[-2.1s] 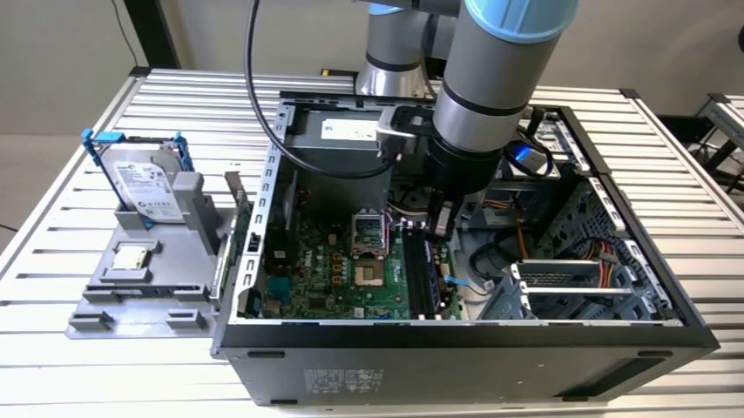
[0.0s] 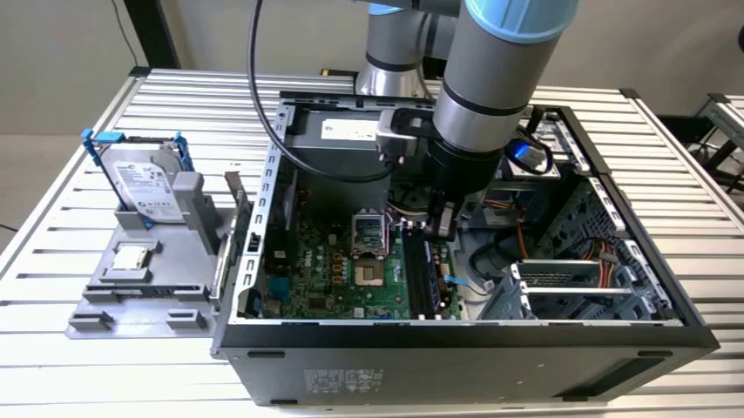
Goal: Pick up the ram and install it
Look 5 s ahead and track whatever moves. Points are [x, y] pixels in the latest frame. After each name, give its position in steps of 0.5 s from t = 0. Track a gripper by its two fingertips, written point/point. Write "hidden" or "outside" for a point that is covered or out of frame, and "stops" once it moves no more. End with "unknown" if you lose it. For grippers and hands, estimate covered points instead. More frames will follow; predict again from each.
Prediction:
gripper: [431, 238]/[431, 238] [431, 238]/[431, 238] [431, 238]/[431, 238] [431, 238]/[431, 238] [431, 238]/[431, 238] [432, 238]/[432, 238] [434, 239]/[434, 239] [436, 245]/[436, 245] [436, 253]/[436, 253] [435, 256]/[435, 256] [434, 260]/[434, 260]

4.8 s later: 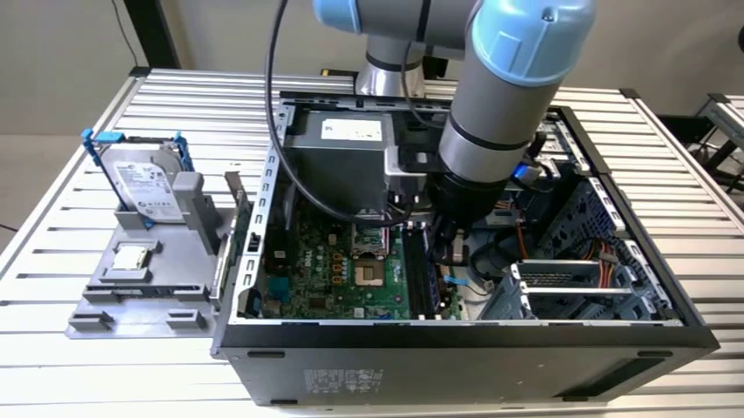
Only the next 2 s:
gripper: [435, 258]/[435, 258] [434, 262]/[434, 262] [435, 257]/[435, 257] [438, 249]/[438, 249] [442, 239]/[442, 239]

